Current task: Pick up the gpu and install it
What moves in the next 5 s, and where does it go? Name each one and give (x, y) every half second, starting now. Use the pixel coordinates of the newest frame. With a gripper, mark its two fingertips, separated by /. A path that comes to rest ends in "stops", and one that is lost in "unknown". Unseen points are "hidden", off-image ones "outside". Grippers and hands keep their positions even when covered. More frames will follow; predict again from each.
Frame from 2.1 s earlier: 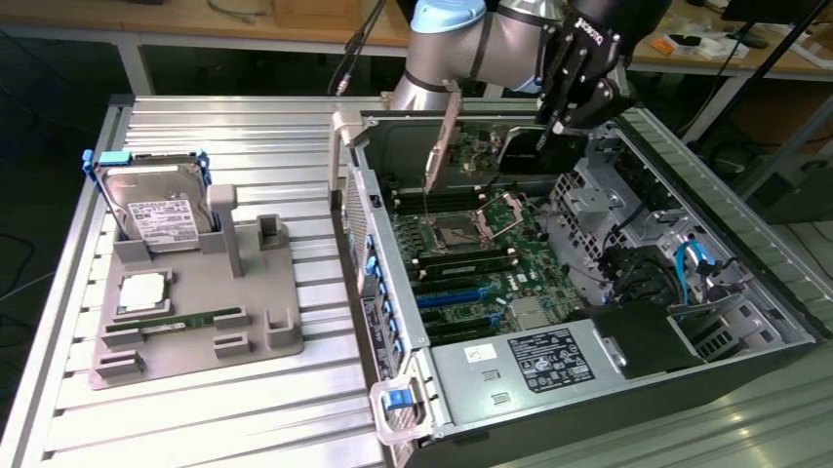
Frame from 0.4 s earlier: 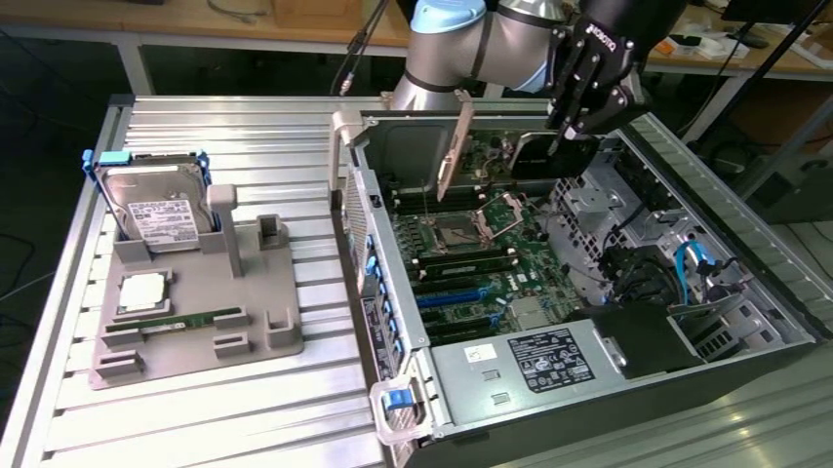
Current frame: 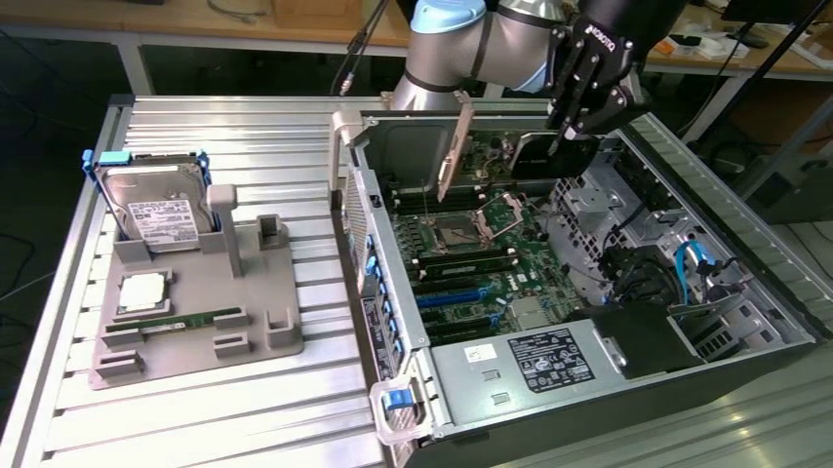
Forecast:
graphics card with metal bracket: (517, 157) (517, 158) (516, 162) (515, 168) (513, 174) (511, 181) (508, 188) (506, 194) (503, 199) (502, 206) (500, 213)
gripper: (552, 134)/(559, 146) (552, 134)/(560, 146) (553, 138)/(561, 149) (551, 145)/(558, 156) (548, 153)/(555, 164) (545, 160)/(552, 171) (542, 167)/(549, 178) (540, 172)/(546, 184) (538, 177)/(544, 189) (535, 183)/(542, 195) (533, 190)/(539, 201)

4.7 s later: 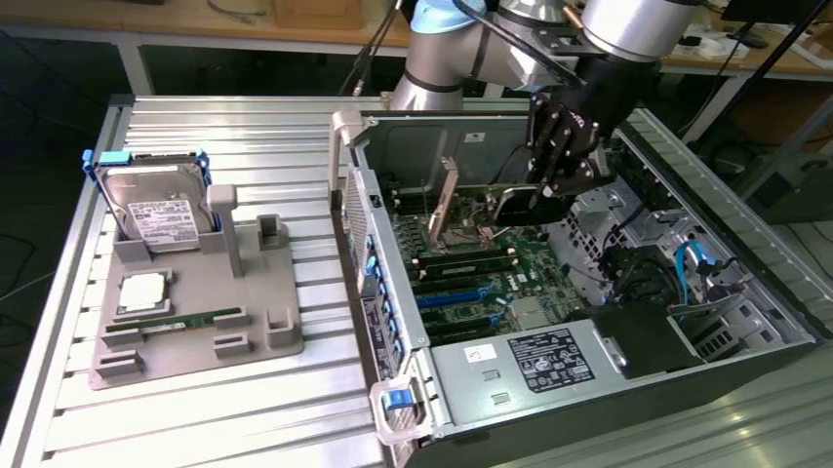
graphics card with metal bracket: (501, 209) (499, 215) (496, 221) (494, 228) (493, 233) (493, 238) (493, 243) (487, 246) (481, 251) (478, 257) (474, 262)
gripper: (534, 186)/(540, 198) (531, 192)/(538, 204) (529, 198)/(535, 210) (526, 204)/(532, 216) (524, 211)/(529, 222) (522, 213)/(528, 225) (526, 222)/(532, 233) (523, 226)/(529, 238) (514, 229)/(519, 241) (513, 237)/(518, 249) (510, 244)/(515, 257)

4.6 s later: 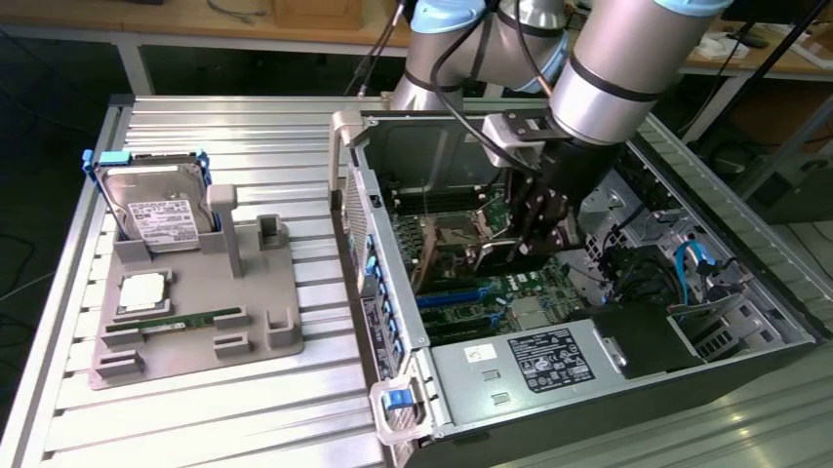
graphics card with metal bracket: (478, 259) (473, 262) (469, 266) (464, 270) (460, 273) (458, 275) stops
gripper: (513, 239)/(519, 252) (508, 245)/(513, 258) (499, 250)/(504, 263) (493, 254)/(498, 267) (489, 257)/(494, 269) (485, 261)/(490, 273) stops

